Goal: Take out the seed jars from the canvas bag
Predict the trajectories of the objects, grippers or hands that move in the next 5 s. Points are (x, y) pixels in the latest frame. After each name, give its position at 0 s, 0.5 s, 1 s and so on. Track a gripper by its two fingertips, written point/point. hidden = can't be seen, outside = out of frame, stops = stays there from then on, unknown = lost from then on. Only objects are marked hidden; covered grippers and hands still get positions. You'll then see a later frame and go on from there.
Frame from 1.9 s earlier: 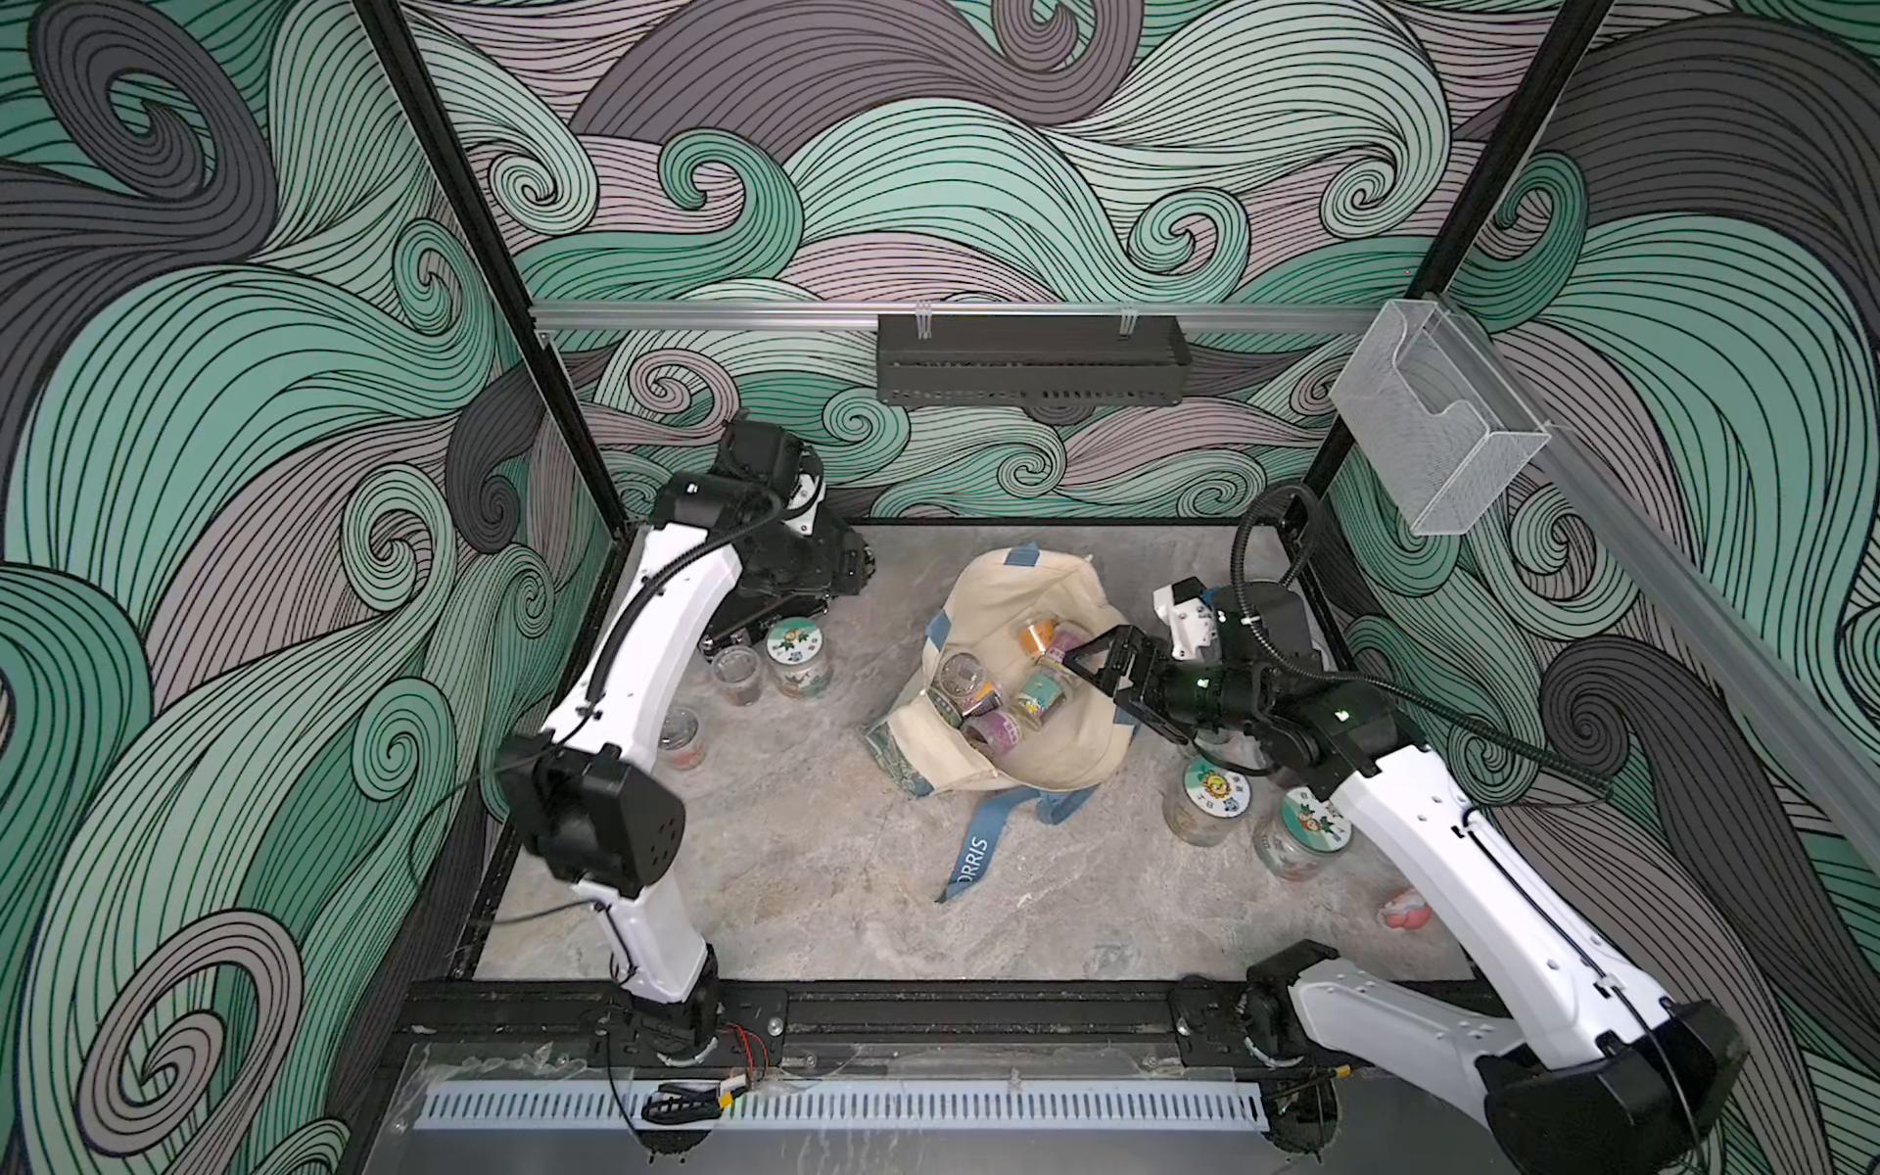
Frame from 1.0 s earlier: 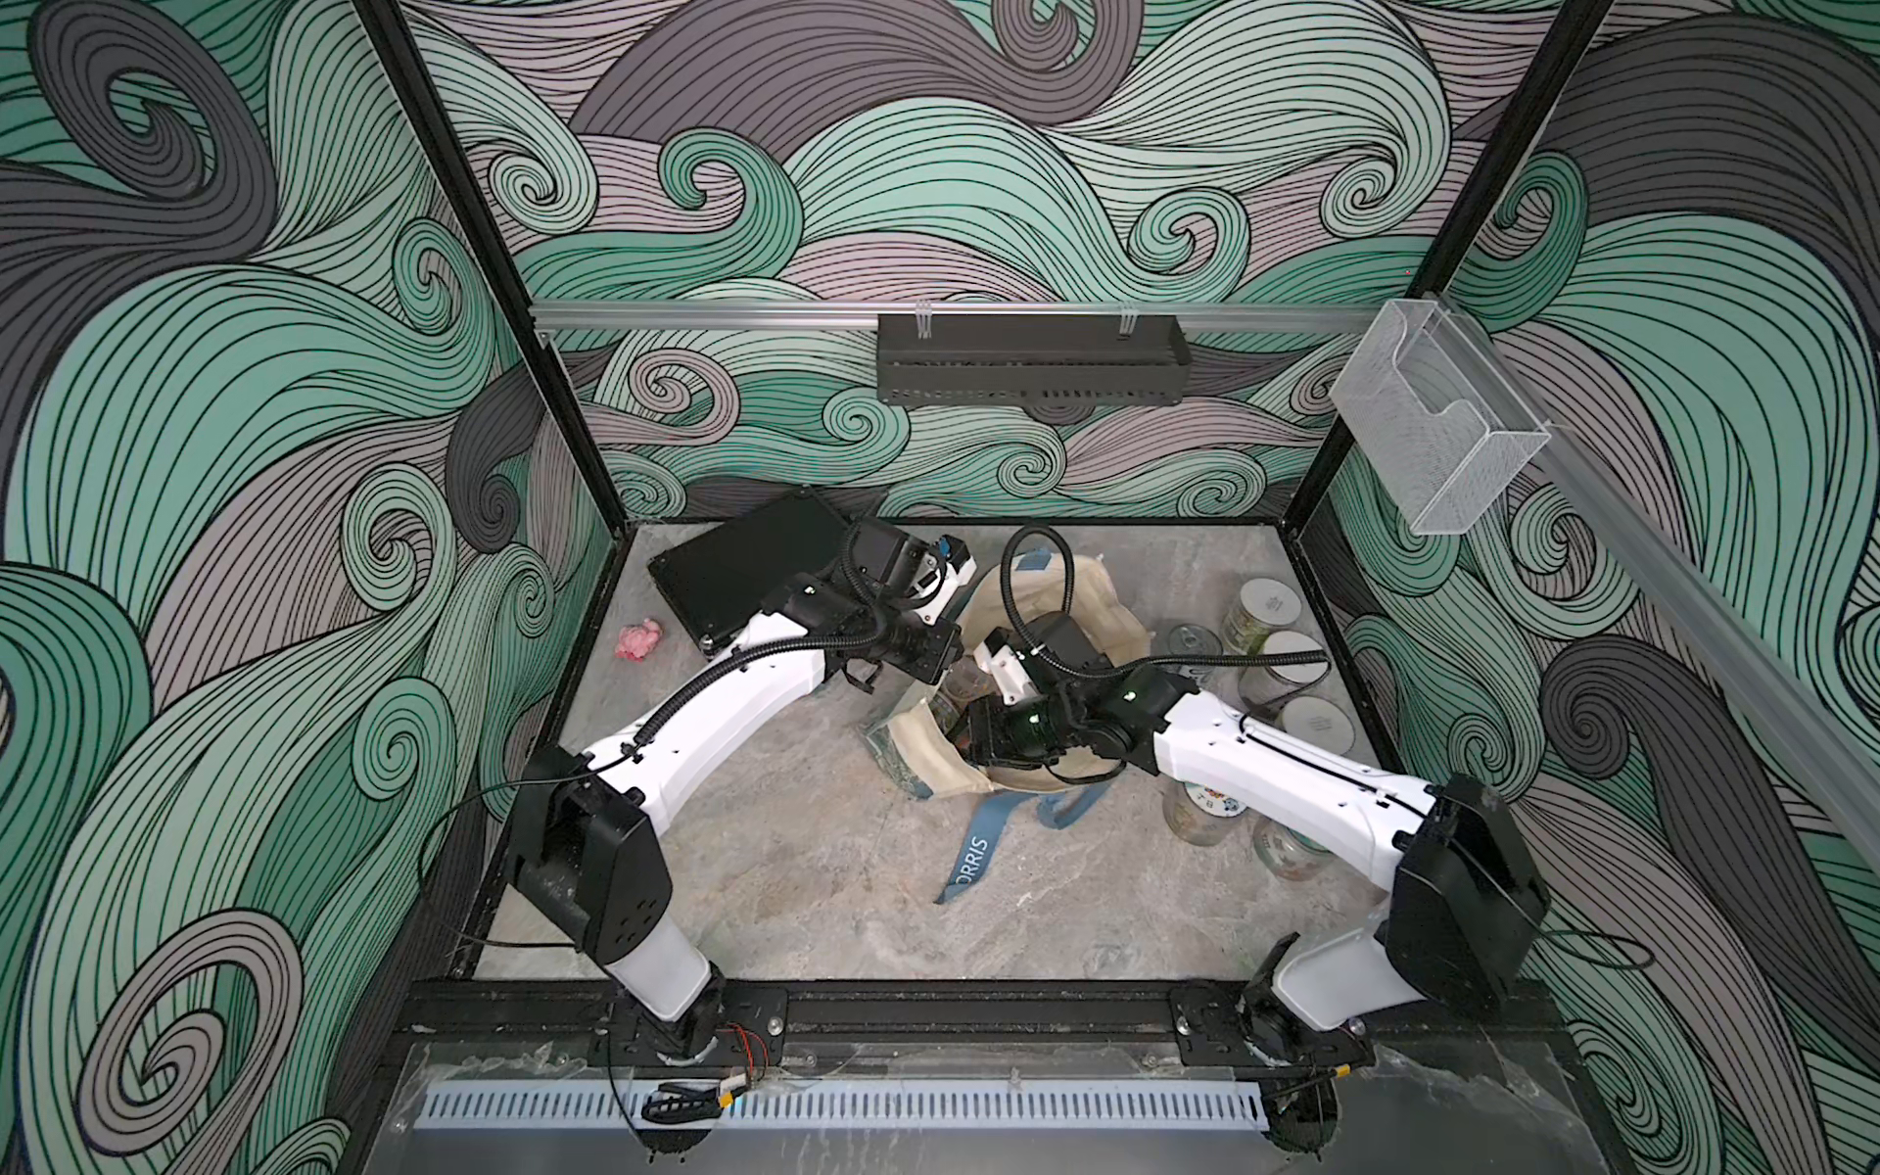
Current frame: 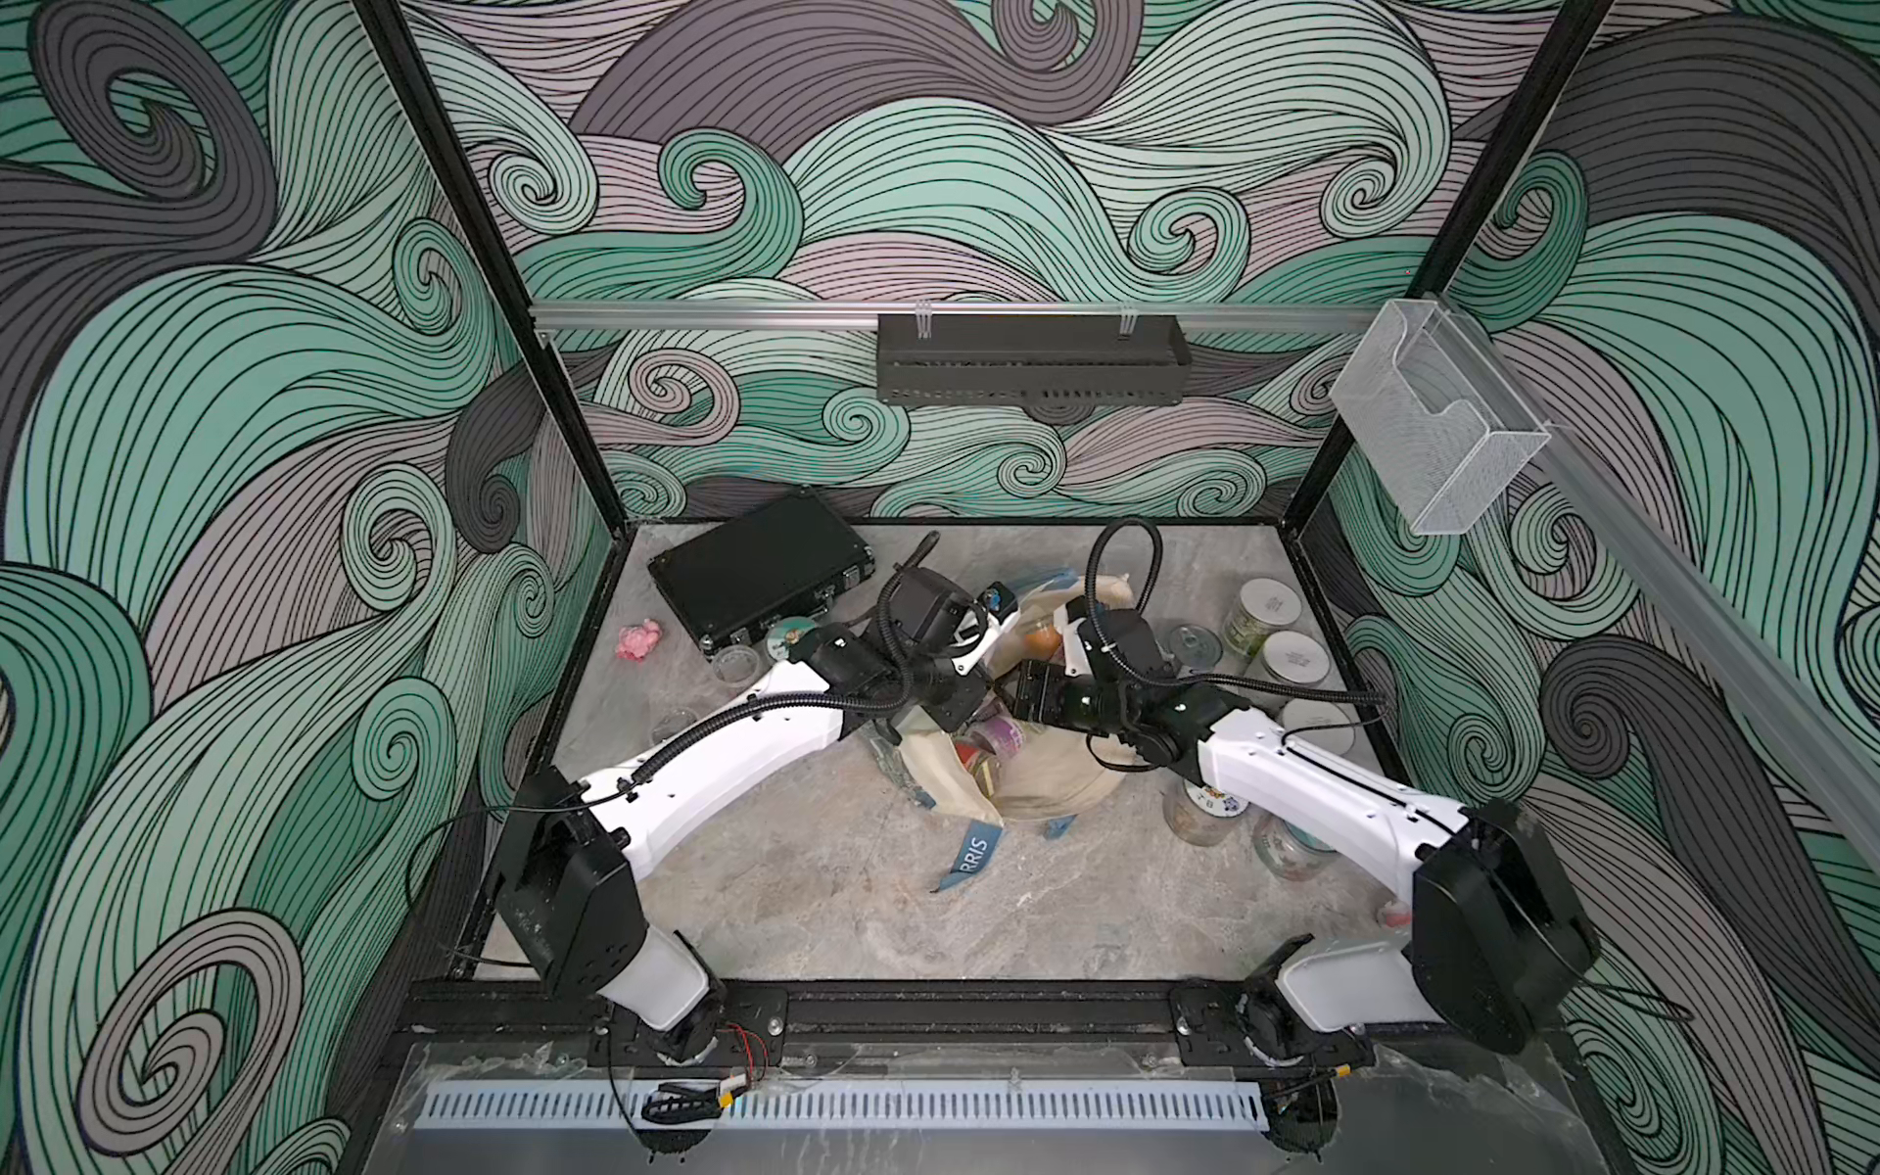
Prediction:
cream canvas bag with blue straps: (1016, 696) (1019, 696) (1019, 696) (1016, 693) (1014, 690) (1005, 681) (996, 673) stops
clear jar of grey seeds: hidden hidden hidden hidden hidden hidden hidden (1052, 699) (1078, 784) (1131, 872) (1158, 877)
robot's left gripper: (975, 678)/(980, 684) (973, 674)/(979, 680) (971, 672)/(977, 678) (967, 668)/(973, 674) (962, 665)/(968, 671) (946, 654)/(953, 659) (924, 637)/(931, 641) (900, 621)/(907, 623) stops
robot's right gripper: (995, 685)/(1041, 696) (960, 672)/(1009, 685) (946, 669)/(994, 683) (944, 662)/(982, 676) (940, 659)/(975, 676) (957, 664)/(990, 680) (1006, 647)/(1040, 665) (1059, 680)/(1092, 698) (1092, 761)/(1121, 784) (1117, 845)/(1160, 870) (1144, 859)/(1195, 879)

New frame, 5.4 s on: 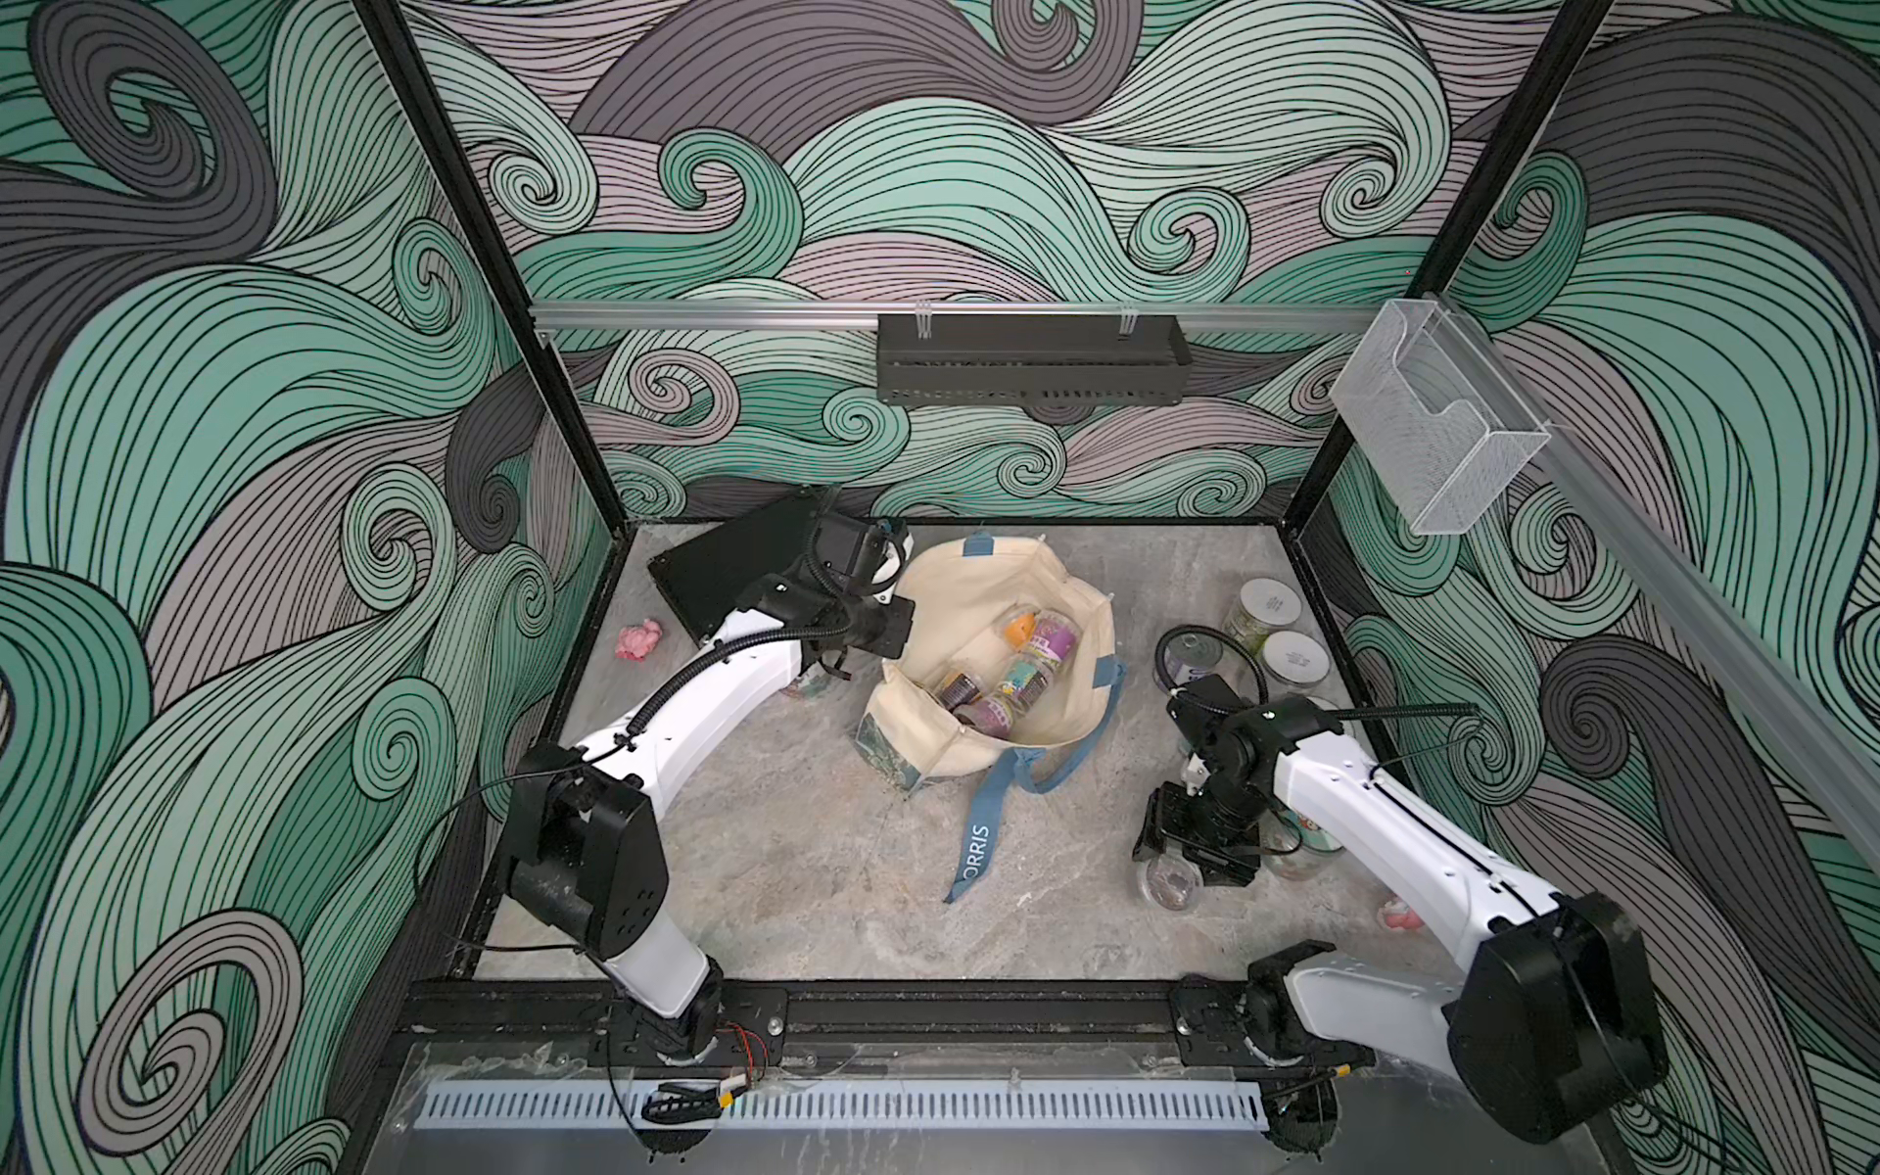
cream canvas bag with blue straps: (990, 664) (990, 664) (990, 664) (990, 664) (990, 664) (991, 663) (996, 665) (1006, 682) (1013, 700) stops
robot's left gripper: (890, 619)/(897, 621) (891, 619)/(898, 621) (888, 618)/(895, 620) (888, 618)/(895, 620) (890, 619)/(896, 621) (898, 620)/(904, 622) (932, 634)/(939, 638) (955, 656)/(961, 661) (961, 659)/(967, 664) (979, 676)/(985, 681) (976, 672)/(981, 678)
robot's right gripper: (1143, 859)/(1197, 882) (1129, 850)/(1210, 883) (1128, 833)/(1200, 853) (1094, 889)/(1138, 884) (1082, 883)/(1127, 878) (1118, 861)/(1166, 867) (1063, 757)/(1106, 760) (969, 771)/(1003, 776) (958, 769)/(995, 774) (997, 727)/(1034, 740) (975, 730)/(1029, 744)

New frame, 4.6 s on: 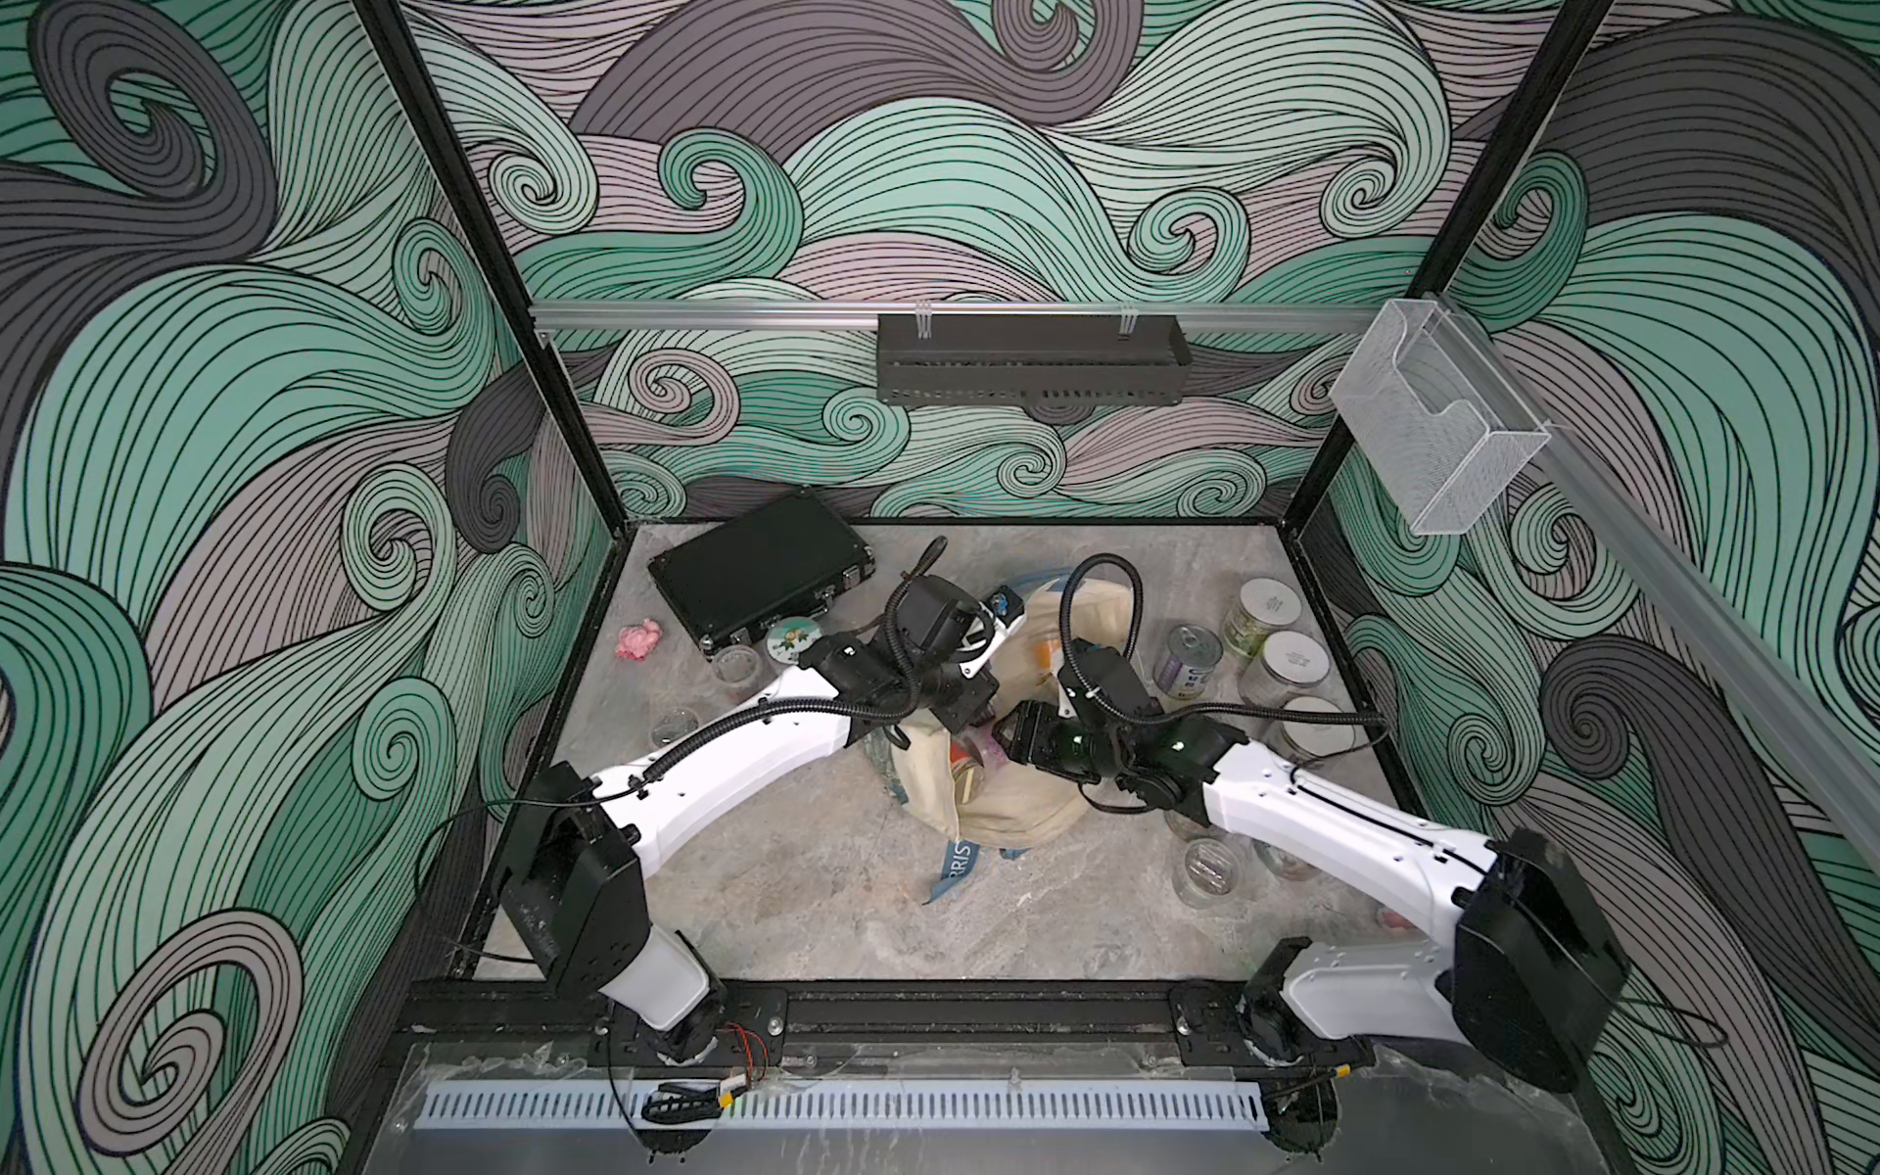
cream canvas bag with blue straps: (1016, 711) (1016, 711) (1016, 711) (1016, 711) (1015, 711) (1014, 711) (1002, 693) (984, 667) (974, 649) stops
clear seed jar with purple label: (984, 743) hidden hidden hidden hidden hidden hidden (999, 681) (999, 669) (993, 654) (986, 640)
clear seed jar with red label: (963, 764) (963, 764) (963, 764) (963, 764) hidden hidden hidden (972, 720) (967, 702) stops
robot's left gripper: (979, 676)/(985, 681) (976, 672)/(981, 678) (974, 670)/(980, 676) (973, 670)/(979, 675) (973, 670)/(979, 676) (971, 668)/(977, 673) (957, 653)/(963, 657) (908, 615)/(915, 617) (842, 598)/(890, 589) (864, 558)/(927, 570) (913, 619)/(973, 662)
robot's right gripper: (994, 731)/(1031, 744) (976, 729)/(1032, 738) (965, 738)/(1018, 733) (962, 744)/(1016, 743) (958, 751)/(1015, 756) (965, 750)/(1016, 753) (978, 717)/(1025, 720) (1002, 681)/(1043, 693) (1012, 667)/(1042, 689) (1018, 639)/(1036, 671) (1002, 633)/(1013, 671)

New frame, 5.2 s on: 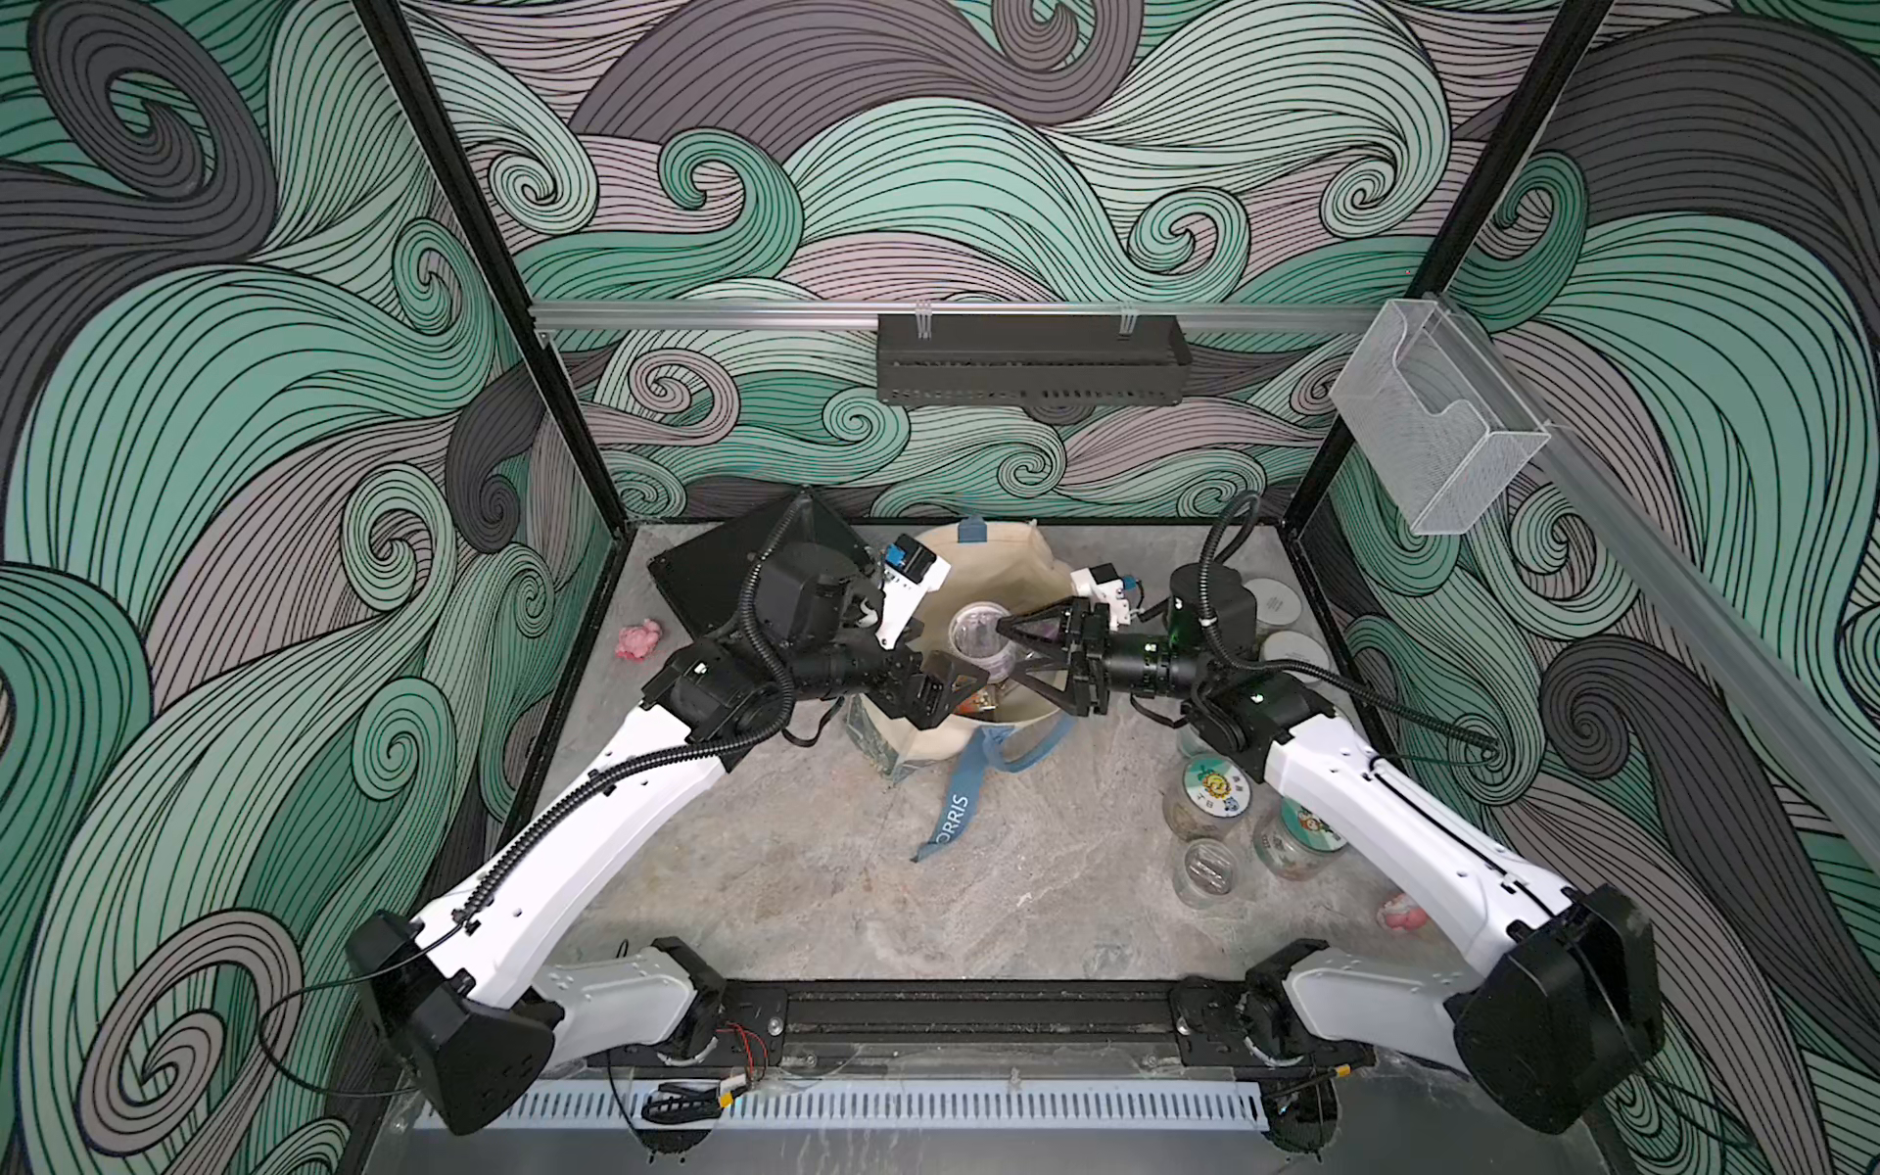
cream canvas bag with blue straps: (972, 646) (972, 646) (972, 646) (972, 646) (972, 646) (972, 646) (972, 646) (972, 646) (972, 646) (984, 653) (1001, 688)
clear seed jar with purple label: (981, 637) (967, 646) (963, 649) (900, 674) hidden hidden hidden (752, 743) stops
robot's left gripper: (925, 631)/(985, 678) (942, 637)/(996, 682) (953, 646)/(992, 677) (883, 667)/(931, 691) (765, 735)/(818, 729) (734, 750)/(782, 734) (723, 766)/(787, 739) (722, 697)/(796, 667) (820, 567)/(888, 563) (918, 599)/(931, 603) (968, 651)/(973, 654)
robot's right gripper: (1002, 630)/(1011, 669) (987, 643)/(996, 681) (981, 646)/(992, 686) (1012, 643)/(1033, 693) (1037, 671)/(1063, 717) (1052, 672)/(1078, 716) stops

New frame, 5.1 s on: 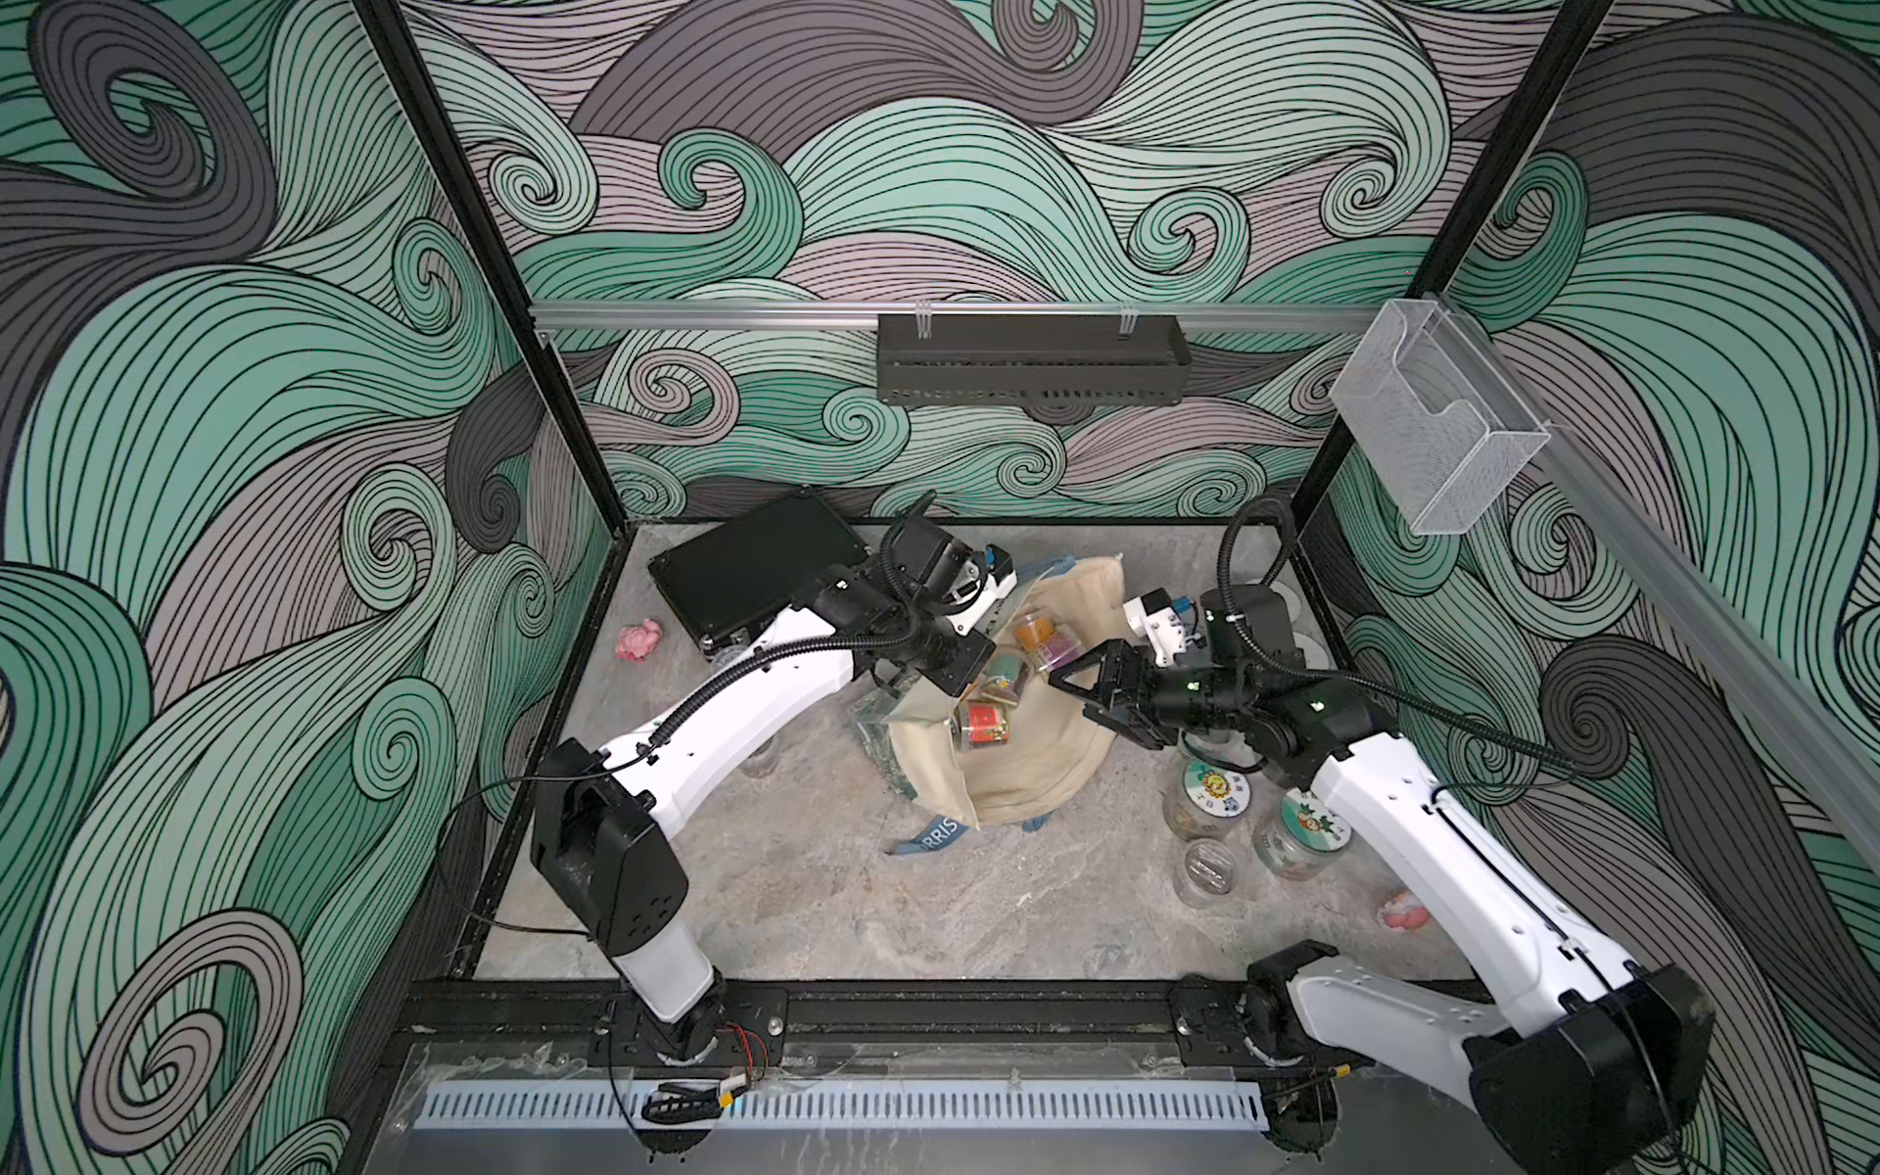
cream canvas bag with blue straps: (1005, 696) (1005, 696) (1005, 696) (1005, 696) (1004, 690) (1002, 679) (1002, 679) (1000, 676) (989, 661) stops
clear seed jar with red label: (981, 723) (985, 719) (987, 717) hidden hidden hidden hidden hidden (1022, 634) (1011, 629) (979, 645)
robot's left gripper: (975, 659)/(979, 662) (979, 658)/(983, 661) (973, 652)/(977, 656) (972, 650)/(976, 653) (970, 648)/(974, 652) (952, 632)/(956, 635) (965, 644)/(970, 647) (958, 636)/(962, 639) (890, 601)/(948, 617) (903, 610)/(971, 639) (919, 659)/(982, 704)
robot's right gripper: (1050, 680)/(1083, 710) (1017, 694)/(1055, 712) (983, 716)/(1039, 720) (964, 728)/(1023, 723) (963, 725)/(1014, 720) (966, 707)/(1016, 703) (958, 729)/(1011, 725) (967, 699)/(1010, 698) (1009, 651)/(1047, 662) (1011, 619)/(1030, 646) (979, 645)/(990, 676)

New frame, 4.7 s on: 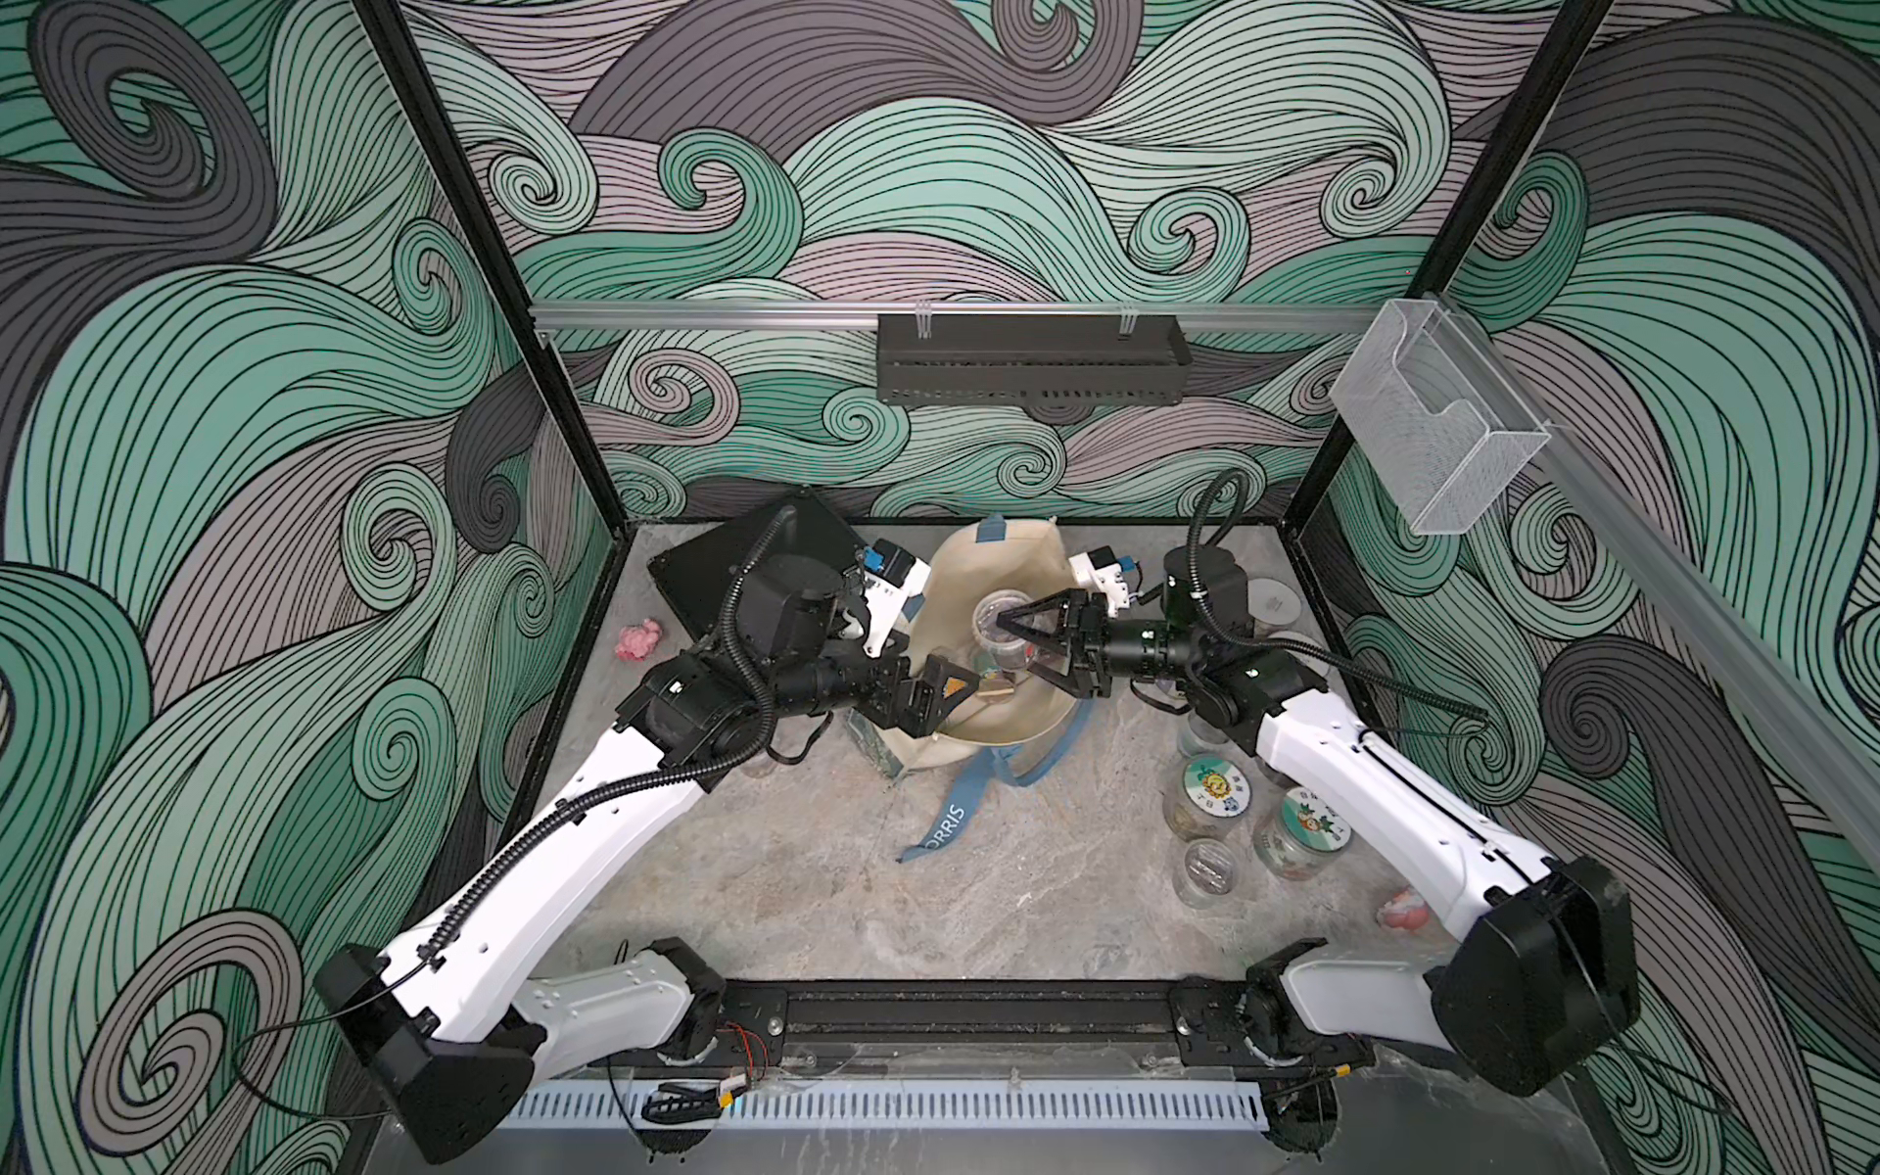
clear seed jar with red label: (1005, 626) (963, 655) (948, 662) (955, 659) (955, 661) (955, 663) (953, 665) stops
robot's left gripper: (910, 644)/(975, 681) (924, 662)/(984, 706) (934, 682)/(964, 704) (927, 662)/(985, 704) (932, 660)/(990, 707) (955, 645)/(996, 685) (953, 649)/(988, 682) (941, 662)/(974, 692) (939, 658)/(971, 686) (927, 648)/(986, 696) (913, 654)/(977, 701)
robot's right gripper: (1001, 626)/(1013, 657) (958, 664)/(971, 693) (950, 662)/(964, 692) (941, 669)/(956, 700) (938, 658)/(948, 693) (931, 662)/(939, 700) (931, 656)/(938, 699) (930, 659)/(943, 705) (937, 639)/(945, 684) (938, 635)/(943, 675) (946, 653)/(956, 689)

